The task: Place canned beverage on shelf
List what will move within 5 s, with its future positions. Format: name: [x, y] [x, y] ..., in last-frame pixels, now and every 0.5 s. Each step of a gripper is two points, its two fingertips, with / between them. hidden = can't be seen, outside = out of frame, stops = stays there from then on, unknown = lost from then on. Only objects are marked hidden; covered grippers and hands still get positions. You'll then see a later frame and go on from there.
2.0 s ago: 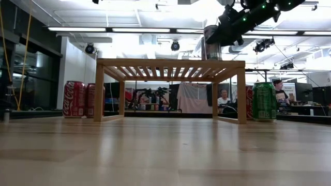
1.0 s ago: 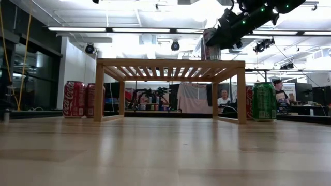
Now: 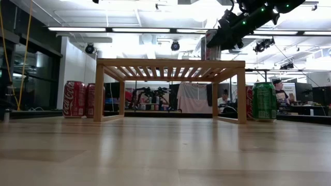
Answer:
robot's left gripper: outside outside outside outside outside outside outside outside [73, 63]/[88, 63] [71, 80]/[88, 80] [67, 83]/[84, 84]
robot's right gripper: [208, 46]/[213, 50] [207, 46]/[213, 50] [207, 44]/[213, 48] [212, 39]/[220, 45] [227, 18]/[235, 28] [231, 7]/[237, 22] [230, 9]/[236, 24] [230, 9]/[236, 25] [230, 10]/[236, 25] stops

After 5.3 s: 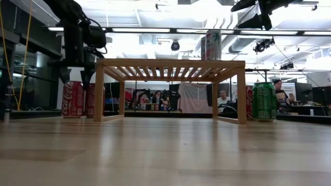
red Coca-Cola can: [73, 99] [70, 97] [87, 50] [137, 25] [168, 44] [172, 50] [173, 48] [174, 47] stops
robot's left gripper: [68, 89]/[85, 90] [65, 86]/[79, 87] [82, 42]/[95, 37] [132, 20]/[141, 13] [162, 40]/[170, 35] [167, 45]/[174, 41] [169, 44]/[174, 39] [170, 44]/[174, 38] [171, 43]/[176, 36] [176, 40]/[180, 33] [173, 43]/[178, 37]
robot's right gripper: [231, 12]/[237, 27] [230, 12]/[237, 27] [230, 12]/[237, 27] [230, 11]/[237, 28] [230, 7]/[236, 27] outside/[223, 5] outside/[200, 4] [187, 32]/[189, 33] [188, 48]/[188, 48] [187, 49]/[187, 49] [189, 51]/[189, 51]

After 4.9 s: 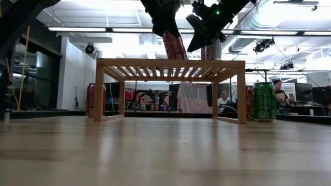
red Coca-Cola can: [175, 46] [176, 48] [179, 48] [179, 48] [179, 48] [179, 48] [179, 48] [179, 48] [180, 48] [180, 50] [180, 51]
robot's left gripper: [173, 42]/[178, 36] [174, 47]/[179, 41] [174, 48]/[181, 41] [163, 30]/[171, 22] [156, 14]/outside [129, 21]/[138, 5] [151, 30]/[159, 19] [174, 48]/[174, 48] [179, 58]/[179, 58] [181, 56]/[181, 56] [180, 54]/[180, 54]
robot's right gripper: [189, 51]/[189, 51] [189, 52]/[189, 52] [189, 52]/[189, 52] [191, 47]/[191, 47] [200, 18]/[200, 18] [188, 18]/[188, 18] [195, 15]/[195, 15] [211, 13]/[211, 13] stops

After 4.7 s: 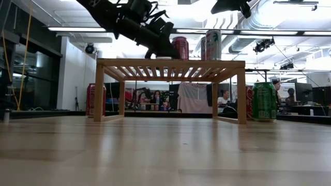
red Coca-Cola can: [180, 51] [180, 51] [180, 52] [180, 52] [180, 52] [180, 52] [182, 51] [185, 51] [187, 50] [188, 49] [189, 45]
robot's left gripper: [180, 56]/[180, 56] [179, 49]/[179, 49] [166, 31]/[168, 29] [159, 47]/[168, 40] [167, 43]/[171, 32] [172, 48]/[177, 39] [183, 50]/[187, 42] [186, 51]/[190, 44] [184, 51]/[189, 45] [185, 49]/[190, 44] [185, 43]/[192, 38]

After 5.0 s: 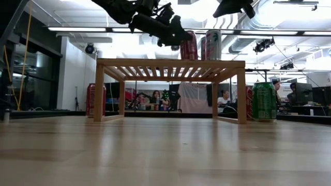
red Coca-Cola can: [189, 45] [192, 45] [193, 45] [194, 51] [194, 53] stops
robot's left gripper: [185, 43]/[192, 38] [188, 43]/[194, 36] [189, 43]/[195, 37] [192, 51]/[198, 47] [190, 52]/[197, 48] [188, 52]/[196, 48] [187, 51]/[196, 47] [183, 41]/[191, 36] [163, 1]/outside outside [88, 56]/[103, 53]

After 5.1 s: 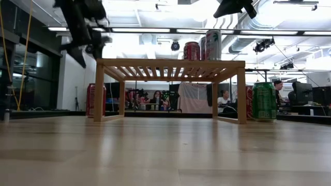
red Coca-Cola can: [96, 100] [96, 100] [95, 100] [94, 100] [93, 77] [125, 24] [169, 21] [176, 36] [168, 42] [155, 46] [147, 48]
robot's left gripper: [86, 69]/[100, 67] [91, 84]/[107, 82] [89, 90]/[104, 90] [88, 90]/[101, 90] [86, 70]/[98, 69] [117, 15]/[126, 7] [164, 12]/[170, 2] [170, 32]/[176, 25] [170, 35]/[177, 27] [169, 40]/[176, 34] [164, 32]/[172, 26]
robot's right gripper: [214, 17]/[214, 17] [214, 17]/[214, 17] [214, 17]/[214, 17] [214, 17]/[214, 17] [214, 17]/[214, 17] [214, 17]/[214, 17] [211, 12]/[211, 12] [210, 10]/[210, 10] stops

